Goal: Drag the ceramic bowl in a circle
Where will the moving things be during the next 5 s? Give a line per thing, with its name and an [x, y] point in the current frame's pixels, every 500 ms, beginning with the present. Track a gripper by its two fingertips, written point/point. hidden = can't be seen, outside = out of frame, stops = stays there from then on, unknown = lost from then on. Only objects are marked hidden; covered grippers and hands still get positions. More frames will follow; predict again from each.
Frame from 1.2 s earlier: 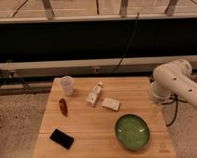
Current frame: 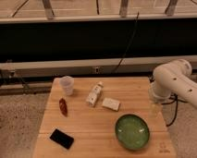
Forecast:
robot's right gripper: [152, 113]/[146, 91] [151, 115]/[145, 93] [150, 118]/[142, 97] [148, 121]/[138, 101] [147, 124]/[137, 105] [145, 125]/[135, 106] [144, 125]/[133, 106] [141, 125]/[131, 106] [139, 124]/[128, 106] [136, 121]/[127, 105] [131, 115]/[127, 108]

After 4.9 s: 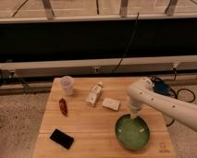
green ceramic bowl: [132, 132] [132, 130] [132, 128] [130, 126] [129, 125] [127, 124] [126, 126] [125, 127] [122, 126] stops
robot's right gripper: [132, 117]/[127, 108] [126, 109]/[125, 107] [122, 111]/[121, 110] [117, 112]/[116, 111] [117, 108]/[116, 107] [114, 110]/[113, 109] [108, 111]/[107, 110] [114, 112]/[113, 110] [112, 111]/[111, 109] [116, 111]/[115, 110] [114, 110]/[113, 109]

